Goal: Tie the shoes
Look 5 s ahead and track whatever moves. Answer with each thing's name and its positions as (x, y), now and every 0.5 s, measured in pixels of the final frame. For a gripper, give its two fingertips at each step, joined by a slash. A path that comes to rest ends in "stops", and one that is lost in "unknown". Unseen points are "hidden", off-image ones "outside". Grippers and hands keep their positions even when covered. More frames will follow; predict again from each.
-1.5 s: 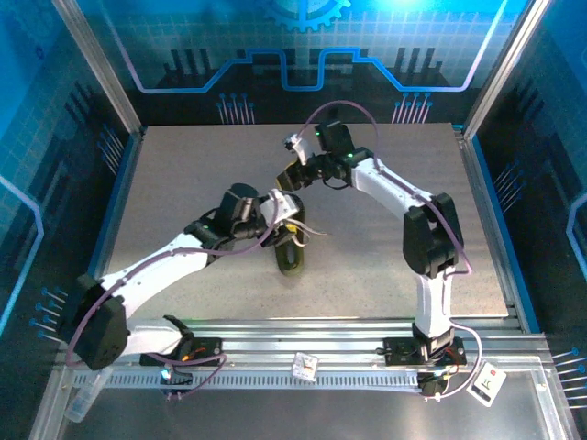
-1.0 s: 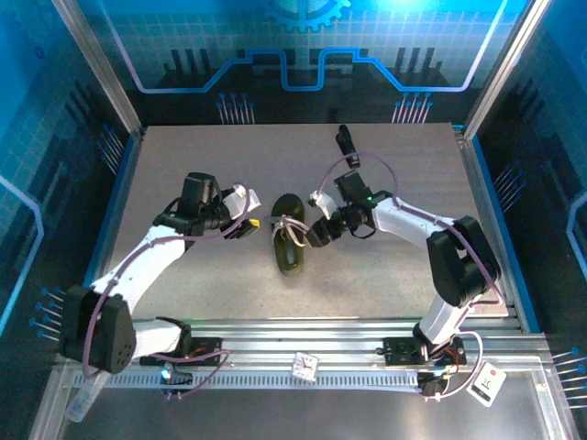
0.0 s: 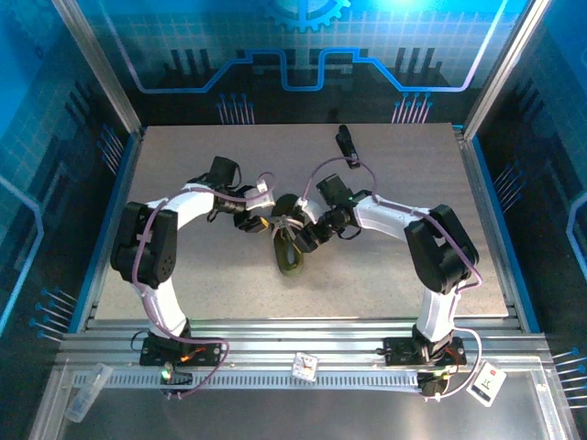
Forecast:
robot's left gripper: (264, 205)/(267, 224) (275, 220)/(275, 226) (269, 221)/(269, 221) (265, 228)/(265, 228) (266, 232)/(266, 232) (267, 233)/(267, 233) (259, 246)/(259, 246) (256, 250)/(256, 250) (250, 250)/(250, 250) (246, 240)/(251, 245) (244, 225)/(253, 237)
robot's right gripper: (297, 246)/(308, 236) (301, 247)/(307, 242) (308, 242)/(308, 242) (311, 244)/(311, 244) (310, 242)/(311, 241) (309, 241)/(310, 241) (321, 232)/(321, 232) (332, 234)/(332, 234) (331, 237)/(331, 237) (325, 239)/(336, 235) (322, 259)/(334, 255)

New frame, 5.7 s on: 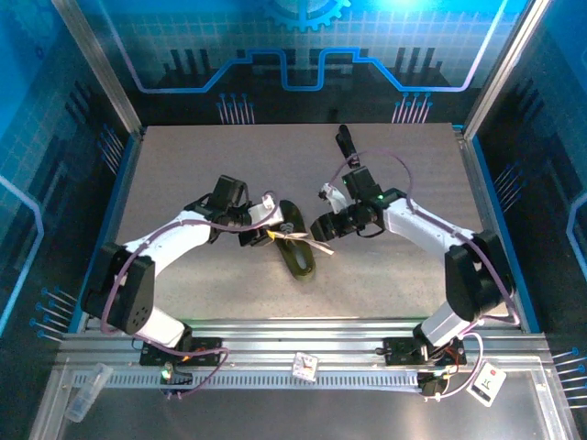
white shoelace: (298, 238) (299, 239) (299, 239) (299, 239) (298, 241) (296, 241) (289, 241) stops
robot's left gripper: (269, 222)/(272, 236) (274, 231)/(274, 231) (274, 229)/(274, 229) (273, 230)/(273, 230) (272, 230)/(272, 230) (268, 230)/(268, 230) (251, 242)/(251, 242) (237, 252)/(240, 257) (250, 234)/(255, 246) (273, 230)/(277, 241) (275, 230)/(279, 241)
robot's right gripper: (312, 235)/(324, 230) (286, 223)/(296, 217) (282, 227)/(289, 223) (282, 229)/(289, 224) (280, 235)/(286, 228) (282, 235)/(287, 229) (286, 235)/(291, 229) (287, 235)/(293, 228) (302, 222)/(309, 213) (301, 240)/(307, 231) (299, 240)/(302, 235)

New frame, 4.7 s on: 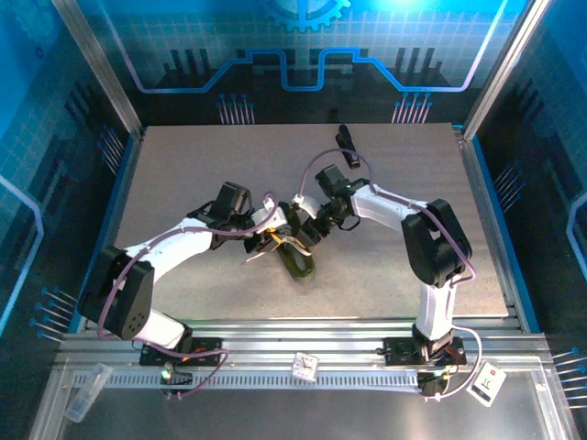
robot's left gripper: (274, 230)/(278, 241) (275, 230)/(279, 241) (275, 229)/(279, 239) (275, 229)/(279, 239) (277, 226)/(281, 236) (276, 223)/(280, 233) (273, 220)/(277, 231) (260, 222)/(265, 236) (260, 226)/(264, 241) (262, 231)/(265, 248) (267, 242)/(267, 242)
robot's right gripper: (298, 242)/(304, 232) (301, 236)/(302, 235) (301, 238)/(304, 231) (297, 240)/(299, 235) (300, 231)/(300, 231) (309, 223)/(309, 223) (310, 217)/(313, 213) (313, 234)/(323, 223) (306, 252)/(316, 242) (307, 254)/(316, 245) (313, 245)/(313, 245)

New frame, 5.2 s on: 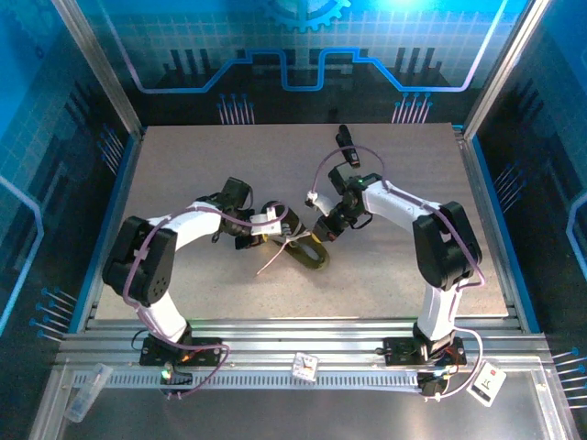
robot's left gripper: (264, 239)/(264, 239) (269, 240)/(269, 240) (269, 239)/(269, 239) (265, 252)/(265, 252) (263, 261)/(263, 261) (260, 249)/(264, 259) (282, 250)/(286, 259) (291, 248)/(298, 256) (276, 230)/(284, 234) (264, 204)/(274, 209) (217, 192)/(234, 197)
robot's right gripper: (315, 238)/(315, 238) (314, 241)/(317, 239) (316, 238)/(316, 238) (325, 228)/(325, 228) (330, 227)/(330, 227) (332, 225)/(344, 222) (334, 255)/(344, 252) (320, 262)/(329, 259) (311, 261)/(321, 260) (303, 255)/(313, 254) (356, 205)/(376, 202)

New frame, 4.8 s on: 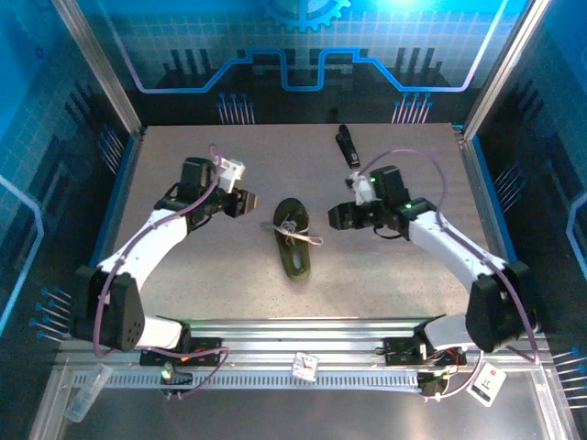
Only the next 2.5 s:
robot's left gripper: (242, 193)/(254, 198) (190, 218)/(212, 217) (171, 235)/(203, 229) (184, 220)/(214, 218) (195, 206)/(224, 207) (195, 202)/(224, 203)
robot's right gripper: (329, 218)/(344, 215) (376, 211)/(402, 209) (379, 215)/(407, 212) (381, 207)/(411, 204) stops

